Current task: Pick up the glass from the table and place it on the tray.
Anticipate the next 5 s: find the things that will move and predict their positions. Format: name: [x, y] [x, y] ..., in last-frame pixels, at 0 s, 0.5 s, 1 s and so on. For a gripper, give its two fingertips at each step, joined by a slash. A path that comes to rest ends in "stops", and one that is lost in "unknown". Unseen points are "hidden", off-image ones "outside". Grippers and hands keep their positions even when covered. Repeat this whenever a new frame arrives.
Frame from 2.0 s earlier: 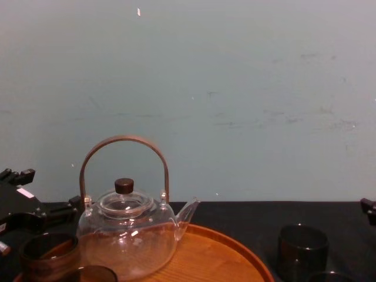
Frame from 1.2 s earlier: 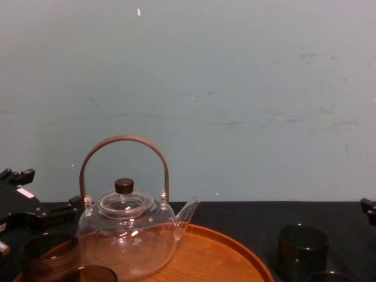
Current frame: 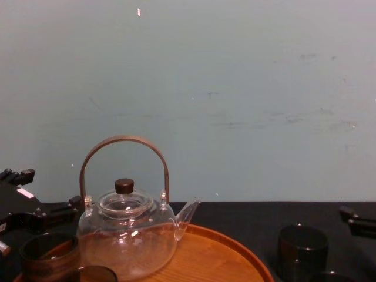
right gripper: [342, 212]/[375, 180] [315, 234]/[358, 196] [305, 264]/[344, 230] [300, 281]/[336, 251] outside outside outside outside outside outside outside

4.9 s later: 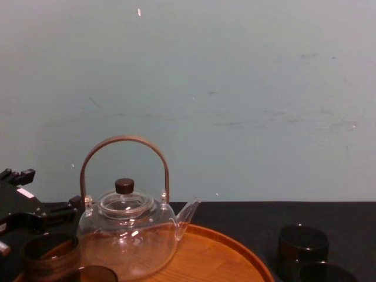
dark tinted glass: [327, 277] [330, 276] [267, 269] [203, 270] [176, 275] [174, 279] [171, 280] [169, 281] stops
right gripper: outside outside [242, 281]/[273, 263] [177, 281]/[210, 266] [150, 281]/[183, 276] [147, 281]/[181, 281] [143, 281]/[180, 281] [138, 281]/[183, 280] [143, 277]/[187, 240] [198, 281]/[239, 245] [244, 274]/[284, 245]

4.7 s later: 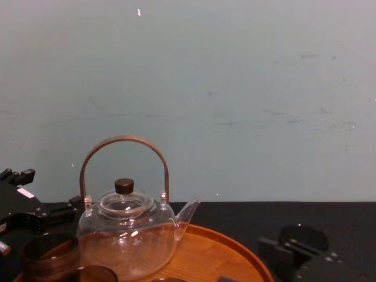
right gripper: [220, 281]/[260, 247] [260, 269]/[300, 243] [301, 256]/[340, 238] [325, 248]/[363, 236] [325, 249]/[363, 237] [324, 249]/[361, 237] [319, 247]/[355, 235] [309, 242]/[344, 230] [301, 241]/[334, 229] [293, 240]/[326, 228] [289, 234]/[322, 222]

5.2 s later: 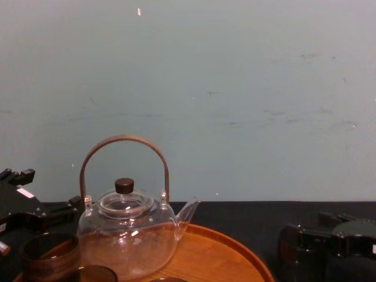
dark tinted glass: [302, 254] [302, 254] [301, 255] [301, 255] [300, 256] [300, 256] [300, 256] [300, 255] [292, 246] [284, 238] [276, 229]
right gripper: [288, 231]/[320, 219] [285, 227]/[317, 214] [283, 230]/[315, 217] [281, 233]/[313, 220] [279, 238]/[312, 225] [277, 245]/[310, 232] [276, 253]/[309, 239] [274, 255]/[304, 241] [266, 246]/[296, 231] [258, 237]/[288, 222] [250, 227]/[280, 213]

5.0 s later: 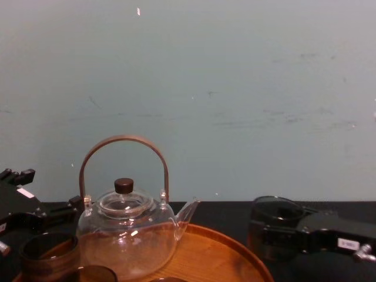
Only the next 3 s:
dark tinted glass: [276, 229] [260, 237] [243, 246] [227, 254] stops
right gripper: [250, 227]/[280, 213] [234, 238]/[264, 221] [218, 248]/[248, 230] [203, 258]/[232, 239] [209, 242]/[241, 223] [246, 214]/[277, 198] [283, 211]/[313, 197]

